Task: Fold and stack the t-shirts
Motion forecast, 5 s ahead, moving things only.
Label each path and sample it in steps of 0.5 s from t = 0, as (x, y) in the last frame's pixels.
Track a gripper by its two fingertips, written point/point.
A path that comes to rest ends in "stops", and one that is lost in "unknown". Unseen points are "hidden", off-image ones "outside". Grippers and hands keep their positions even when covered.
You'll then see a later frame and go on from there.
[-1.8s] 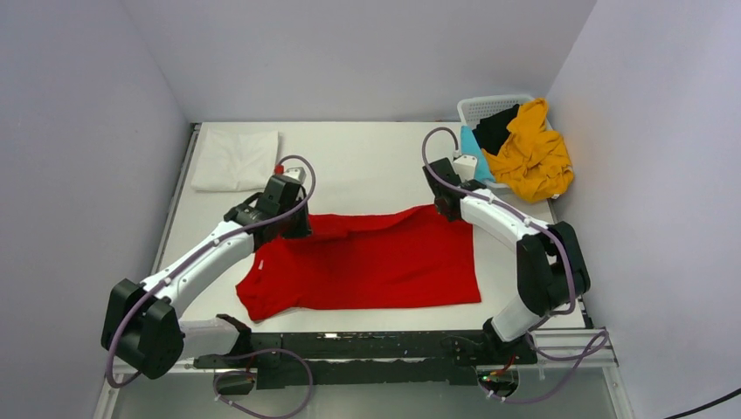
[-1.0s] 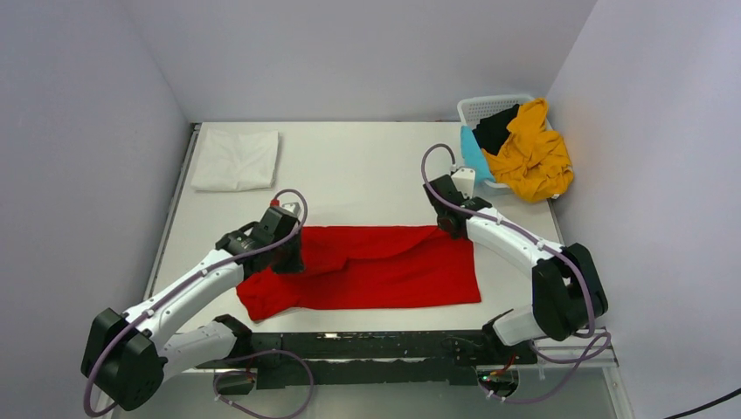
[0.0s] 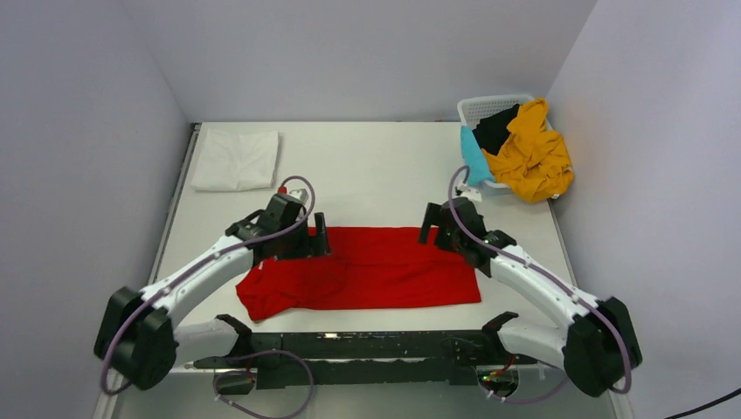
red t-shirt: (361, 270) (367, 244) (372, 231) (371, 231) (369, 231) (369, 231) (368, 230) (368, 230) (368, 230) (367, 220) (365, 202)
robot's left gripper: (300, 254)/(330, 251) (307, 243)/(334, 232) (369, 158)/(390, 150) (361, 160)/(383, 154) (349, 167)/(372, 164) (311, 185)/(337, 184) (297, 230)/(326, 225) (320, 311)/(343, 313) (341, 318)/(341, 318) (343, 301)/(343, 301) (338, 241)/(338, 241)
robot's right gripper: (421, 233)/(452, 240) (397, 241)/(425, 245) (371, 290)/(394, 286) (364, 297)/(385, 293) (368, 276)/(393, 273) (388, 265)/(417, 265) (402, 281)/(432, 284) (406, 308)/(426, 312) (413, 316)/(415, 316) (408, 299)/(408, 299) (399, 237)/(399, 237)

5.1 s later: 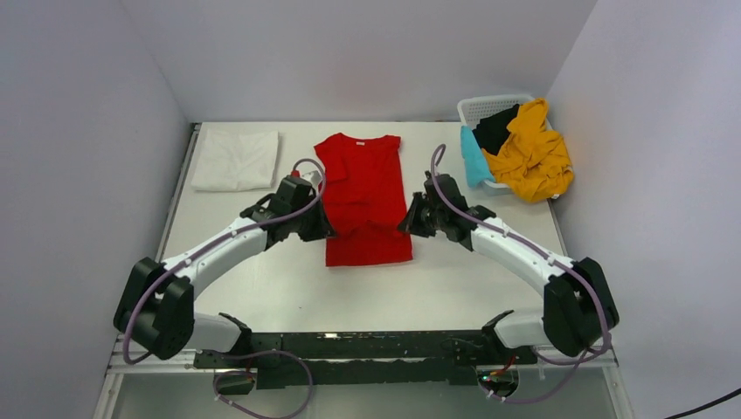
red t-shirt: (365, 200) (364, 195) (364, 192) (364, 192) (364, 192) (365, 198) (358, 232) (356, 226) (353, 217) (350, 214) (348, 212)
robot's left gripper: (336, 234)/(336, 234) (329, 210)/(329, 210) (322, 207)/(337, 203) (308, 239)/(335, 232) (328, 245)/(344, 239) (339, 249)/(339, 249) (326, 275)/(326, 275) (321, 235)/(321, 235) (318, 198)/(318, 198) (315, 196)/(315, 196) (297, 202)/(320, 191)
robot's right gripper: (398, 228)/(398, 228) (394, 205)/(394, 205) (387, 194)/(398, 197) (394, 215)/(416, 221) (399, 236)/(411, 240) (401, 248)/(401, 248) (405, 276)/(405, 276) (401, 226)/(401, 226) (396, 188)/(396, 188) (387, 180)/(387, 180) (374, 170)/(391, 175)

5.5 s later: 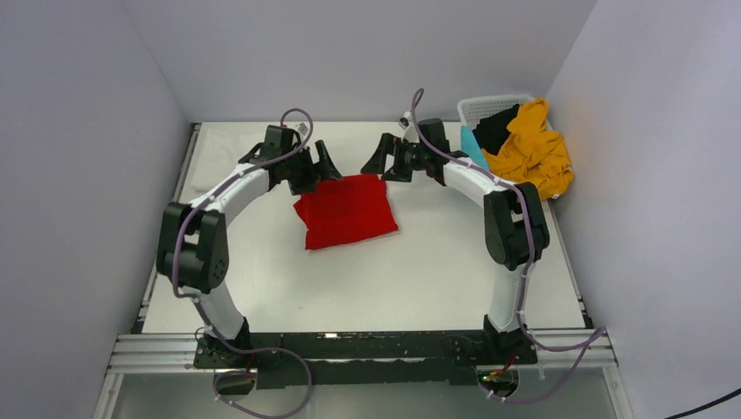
red t-shirt: (346, 211) (345, 211) (345, 209) (351, 208) (357, 206) (358, 205) (318, 181) (275, 149) (247, 123) (247, 137) (256, 139)
robot's left gripper: (317, 188)/(341, 178) (316, 200)/(339, 188) (300, 189)/(328, 181) (294, 224)/(321, 214) (322, 206)/(333, 202) (340, 200)/(340, 200) (294, 164)/(294, 164) (257, 127)/(257, 127) (241, 104)/(241, 104) (239, 112)/(239, 112) (248, 112)/(248, 112)
robot's right gripper: (362, 171)/(381, 178) (353, 175)/(370, 186) (374, 162)/(398, 170) (413, 187)/(440, 194) (421, 191)/(451, 198) (434, 194)/(465, 201) (442, 195)/(474, 202) (443, 199)/(475, 206) stops

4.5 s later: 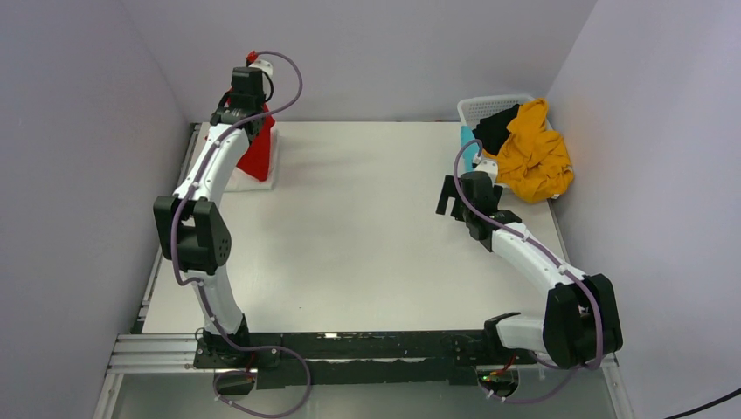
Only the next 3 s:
red t-shirt: (247, 138) (257, 139) (252, 144) (248, 149) (243, 155) stops
robot's left gripper: (239, 111)/(239, 111) (248, 112)/(248, 112) (247, 121)/(247, 121) (222, 130)/(222, 130) (209, 142)/(214, 143) (184, 125)/(218, 122) (245, 174)/(277, 164)

